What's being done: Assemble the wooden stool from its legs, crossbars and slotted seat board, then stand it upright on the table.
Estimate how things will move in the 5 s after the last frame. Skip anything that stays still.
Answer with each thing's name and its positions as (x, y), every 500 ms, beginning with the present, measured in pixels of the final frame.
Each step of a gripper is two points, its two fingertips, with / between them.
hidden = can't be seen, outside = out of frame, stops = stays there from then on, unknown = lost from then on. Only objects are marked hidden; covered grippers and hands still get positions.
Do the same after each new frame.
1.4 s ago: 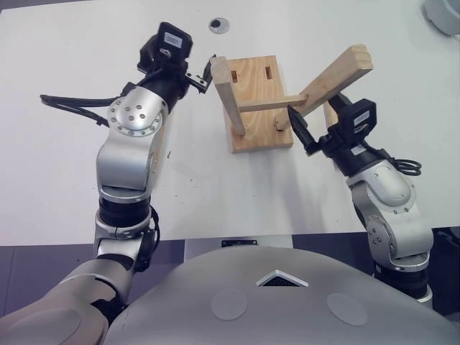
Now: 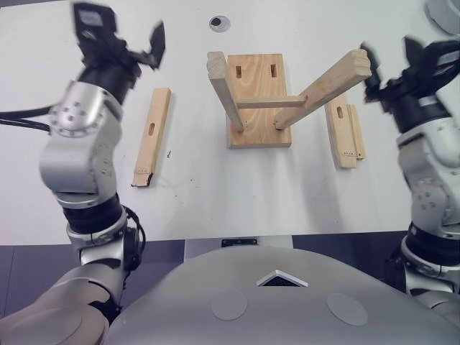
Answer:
wooden stool seat with two legs attached: (267, 98) (262, 108) (256, 117) (250, 120) (244, 114) (237, 107) (235, 102) (245, 99) (263, 93) stops
left gripper: (98, 14)/(162, 22) (135, 38)/(185, 54) (171, 61)/(208, 87) (187, 71)/(217, 103) (173, 62)/(207, 94) (159, 53)/(196, 85) (165, 73)/(193, 106) (182, 101)/(198, 135) (174, 73)/(198, 108) (93, 103)/(142, 109) (109, 116)/(155, 122)
right gripper: (362, 43)/(406, 37) (320, 91)/(354, 74) (278, 139)/(303, 110) (259, 163)/(278, 128) (277, 152)/(294, 117) (295, 142)/(310, 107) (304, 126)/(316, 93) (309, 109)/(326, 78) (332, 100)/(362, 70) (353, 117)/(388, 108) (347, 127)/(378, 117)

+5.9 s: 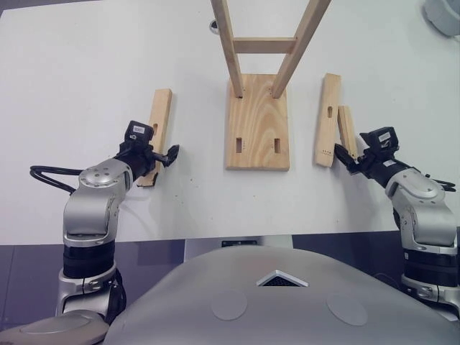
wooden leg with black tip: (153, 137) (153, 137) (153, 137) (153, 137) (153, 137) (153, 137) (153, 137) (153, 137) (155, 137) (158, 136) (162, 135)
short wooden crossbar: (347, 132) (349, 133) (385, 91) hidden hidden hidden hidden (112, 85) (124, 102) (131, 108) (136, 110)
left gripper: (137, 140)/(178, 145) (132, 124)/(175, 130) (128, 89)/(169, 97) outside outside outside outside (101, 76)/(116, 73) (112, 92)/(124, 88) (120, 99)/(130, 95) (125, 102)/(135, 98)
right gripper: (336, 144)/(360, 134) (341, 142)/(361, 139) (379, 108)/(397, 106) outside outside outside (257, 6)/(279, 1) (315, 35)/(360, 9) (328, 52)/(374, 25) stops

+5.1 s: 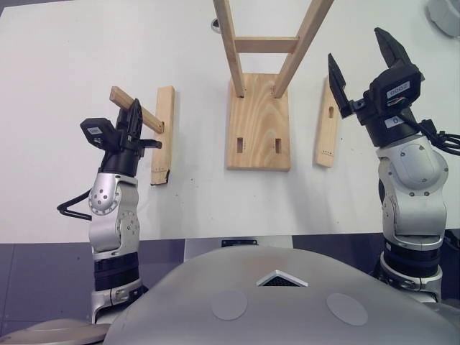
wooden leg with black tip: (163, 135) (163, 135) (165, 135) (168, 134) (168, 134) (167, 135) (158, 137) (153, 138) stops
short wooden crossbar: (137, 110) (135, 103) (139, 105) (144, 109) (142, 109) (153, 109) (142, 112) (135, 114) stops
left gripper: (126, 103)/(137, 98) (124, 96)/(134, 91) (128, 97)/(138, 93) (134, 101)/(143, 97) (132, 101)/(141, 96) (145, 101)/(156, 98) (134, 105)/(144, 103) (126, 108)/(137, 105) (122, 109)/(138, 106) (120, 113)/(140, 111) (125, 133)/(151, 133)
right gripper: (330, 53)/(376, 28) (325, 59)/(370, 34) (324, 60)/(368, 36) (323, 61)/(367, 36) (320, 63)/(363, 37) (320, 63)/(363, 37) (320, 62)/(363, 35) (320, 61)/(362, 33) (319, 59)/(361, 31) (318, 60)/(360, 31) (317, 67)/(358, 40)

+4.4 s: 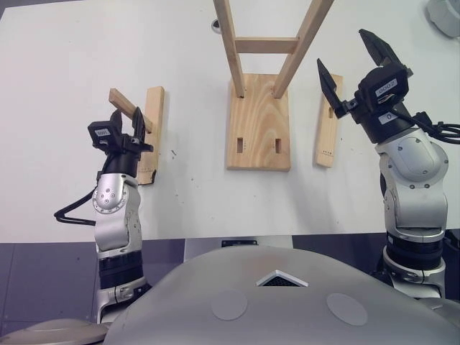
wooden leg with black tip: (151, 136) (151, 136) (152, 136) (133, 61) (149, 11) (199, 11) (205, 14) (277, 11) (354, 71) (351, 93) (353, 94)
short wooden crossbar: (132, 111) (133, 111) (134, 111) hidden hidden hidden hidden hidden (302, 66) (299, 101) (299, 104)
left gripper: (119, 109)/(138, 107) (124, 129)/(148, 128) (130, 149)/(159, 149) (114, 59)/(147, 60) (130, 0)/(173, 2) (181, 0)/(228, 6) (190, 0)/(234, 14) (172, 3)/(218, 40) (170, 115)/(203, 133) (199, 122)/(229, 140) (212, 114)/(238, 134)
right gripper: (318, 58)/(360, 29) (317, 66)/(359, 38) (316, 73)/(357, 47) outside outside outside outside outside (389, 22)/(406, 24) (375, 55)/(391, 61) (376, 57)/(392, 63)

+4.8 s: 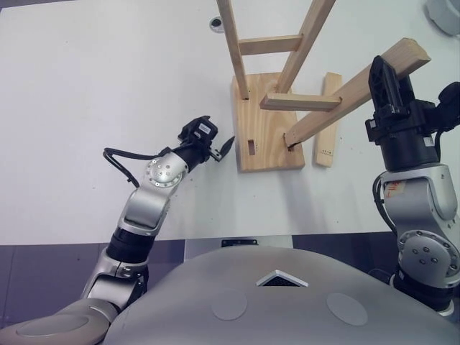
wooden leg with black tip: (354, 93) (351, 95) (349, 96) (354, 103) (354, 107) (351, 102) (353, 101) stops
plain wooden leg: (328, 120) (328, 120) (328, 120) (329, 120) (331, 121) (330, 120) (331, 120) (331, 120) (332, 119) (337, 116) (343, 112)
short wooden crossbar: (300, 102) (297, 107) (293, 113) (297, 118) (300, 124) stops
left gripper: (208, 116)/(234, 136) (218, 110)/(244, 131) (227, 104)/(254, 126) (215, 111)/(247, 127) (198, 96)/(235, 111) (199, 92)/(236, 107) (198, 89)/(235, 104) (197, 85)/(234, 101) (195, 82)/(233, 98) (198, 77)/(234, 94) (201, 72)/(236, 89)
right gripper: (378, 56)/(394, 63) (372, 58)/(390, 63) (366, 60)/(387, 64) (364, 72)/(384, 76) (365, 81)/(385, 84) (360, 73)/(381, 75) (354, 91)/(378, 91) (348, 108)/(374, 106) (342, 125)/(371, 121) (341, 131)/(367, 128) (340, 137)/(362, 135)

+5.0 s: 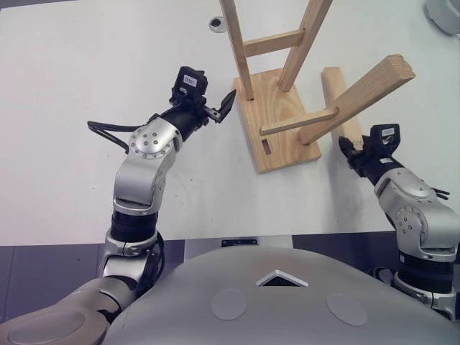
plain wooden leg: (343, 112) (341, 117) (339, 122) (339, 124) (390, 69) hidden (440, 25) (424, 27) (381, 16) (348, 9) (247, 10)
left gripper: (201, 72)/(236, 89) (199, 66)/(233, 83) (198, 61)/(231, 78) (200, 59)/(233, 76) (157, 24)/(193, 30) outside outside outside outside outside outside
right gripper: (340, 137)/(362, 135) (335, 141)/(360, 136) (331, 146)/(357, 138) (330, 145)/(355, 138) (377, 92)/(407, 88) outside (428, 0)/(456, 0) (385, 0)/(418, 0) (321, 0)/(350, 0) (296, 0)/(327, 0) outside

